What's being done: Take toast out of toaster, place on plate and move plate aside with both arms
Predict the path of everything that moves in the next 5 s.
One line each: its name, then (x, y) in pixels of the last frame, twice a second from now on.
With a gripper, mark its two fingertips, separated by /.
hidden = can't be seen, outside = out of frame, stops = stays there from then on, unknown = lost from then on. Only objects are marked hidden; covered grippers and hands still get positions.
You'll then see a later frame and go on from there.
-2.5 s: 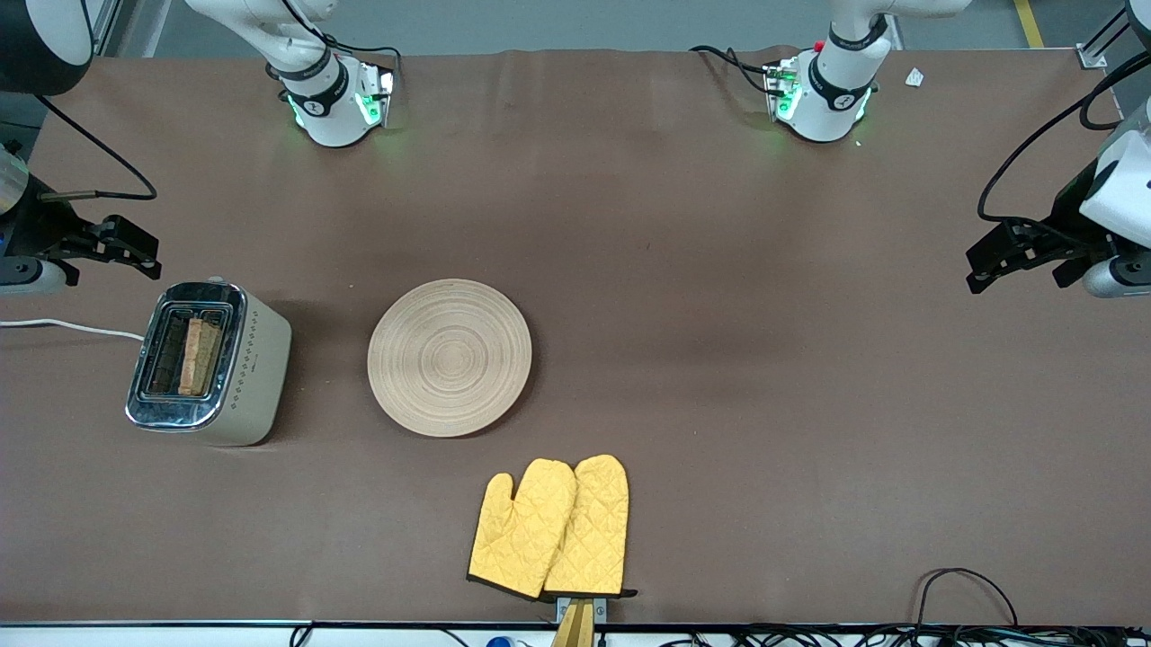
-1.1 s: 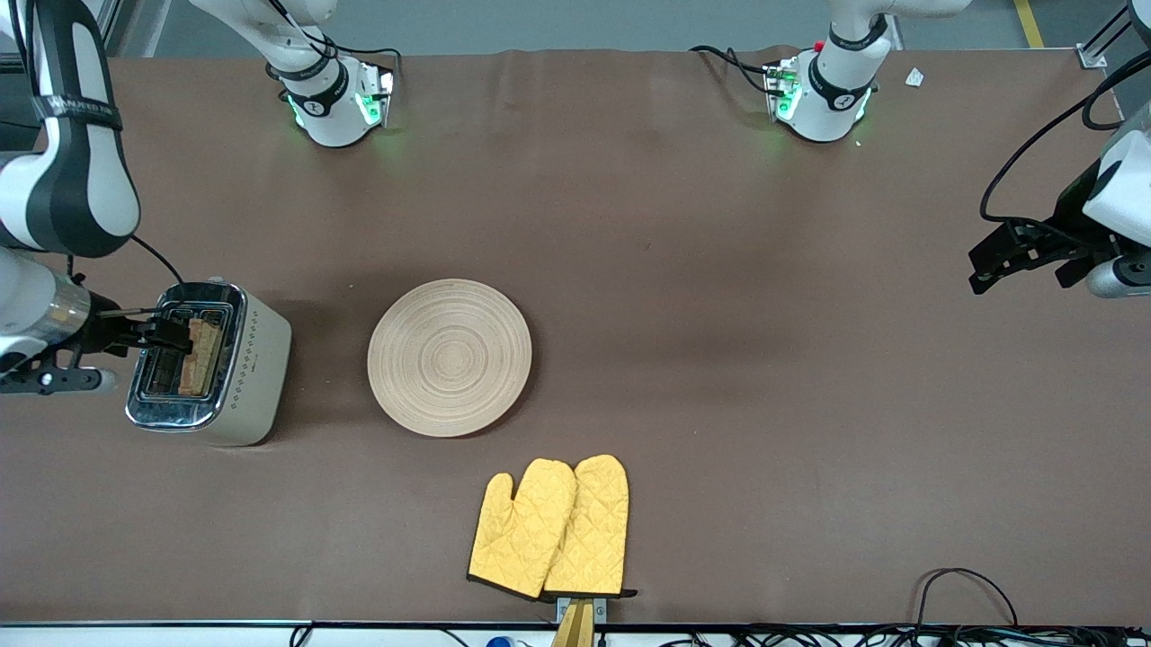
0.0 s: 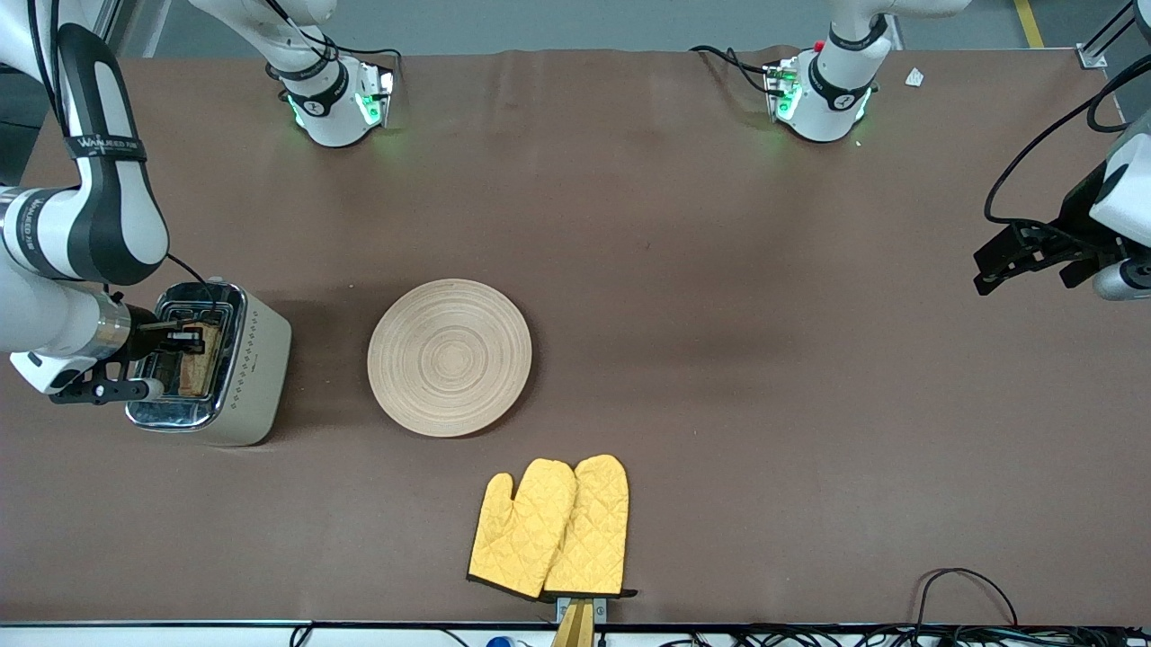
slice of toast: (201, 358) (191, 356) (321, 357) (416, 353) (467, 349) (450, 350) (434, 352) (428, 352) (428, 352) (429, 353) (433, 361)
robot's left gripper: (982, 288)/(1061, 281) (976, 287)/(1055, 281) (956, 288)/(1033, 283) (931, 289)/(1003, 287) (808, 332)/(860, 332) (681, 371)/(730, 367) (595, 383)/(638, 377) (525, 372)/(564, 369) (510, 370)/(545, 370) (503, 363)/(522, 364) (504, 367)/(510, 368)
robot's right gripper: (192, 348)/(201, 347) (165, 338)/(171, 338) (303, 350)/(307, 350) (438, 335)/(441, 336) (420, 341)/(423, 341) (376, 339)/(400, 336) (227, 340)/(278, 334) (32, 314)/(112, 313) (28, 291)/(103, 290) (38, 294)/(113, 292) (45, 293)/(120, 291)

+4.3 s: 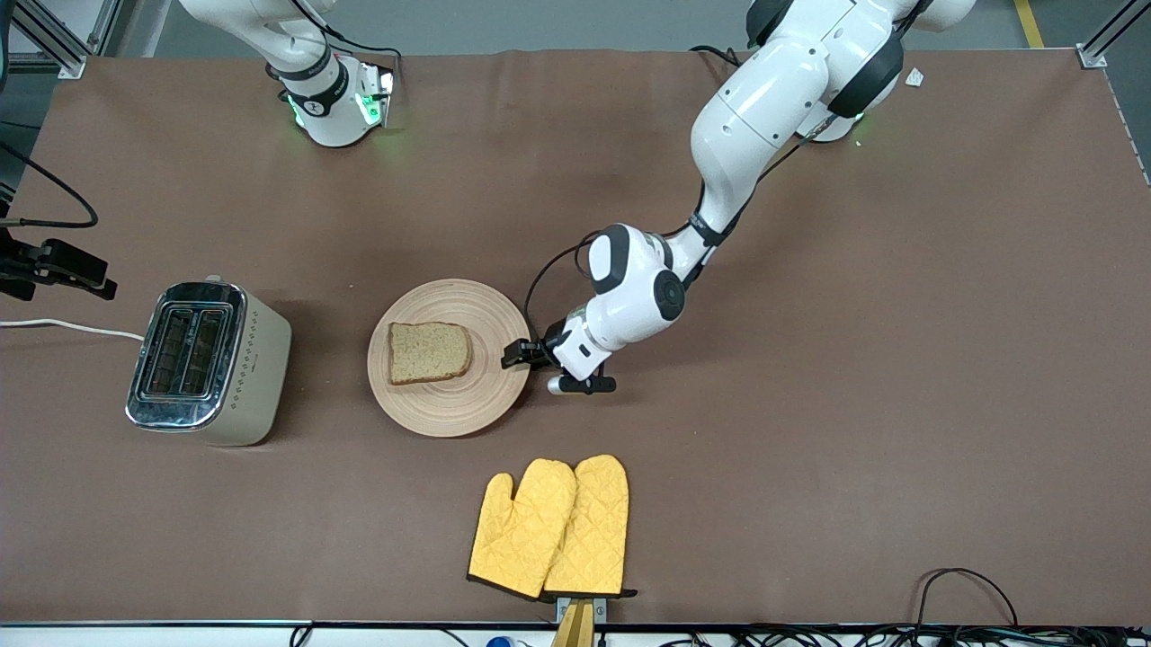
slice of toast: (428, 352) (430, 355) (437, 369) (473, 382) (640, 370) (725, 366) (804, 361) stops
round wooden plate: (450, 358) (450, 360) (453, 373) (495, 389) (667, 383) (751, 378) (829, 373) stops
robot's left gripper: (501, 364)/(529, 365) (505, 364)/(511, 365) (507, 382)/(513, 383) (557, 405)/(563, 406) (732, 415)/(735, 417) (869, 413)/(870, 415) (889, 402)/(890, 405) (885, 400)/(885, 403) (917, 409)/(924, 425) (909, 441)/(943, 465) (895, 431)/(959, 458)
robot's right gripper: (35, 293)/(110, 292) (43, 293)/(118, 291) (45, 293)/(120, 291) (45, 293)/(120, 291) (46, 293)/(120, 291) (48, 291)/(122, 289) (50, 291)/(124, 288) (51, 290)/(125, 288) (59, 289)/(133, 286) (67, 289)/(141, 285) (70, 289)/(144, 285)

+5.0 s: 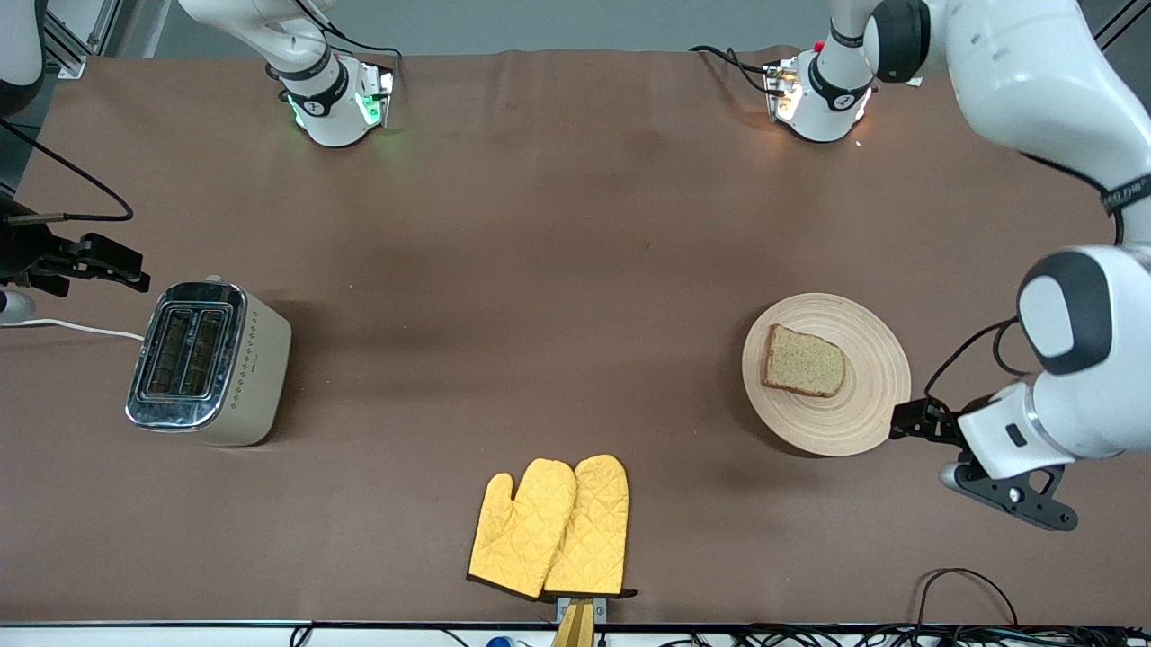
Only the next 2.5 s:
robot's left gripper: (895, 433)/(957, 460) (983, 383)/(1055, 404) (1044, 347)/(1120, 361) (1032, 346)/(1108, 358) (1035, 321)/(1109, 329) (997, 260)/(1073, 251)

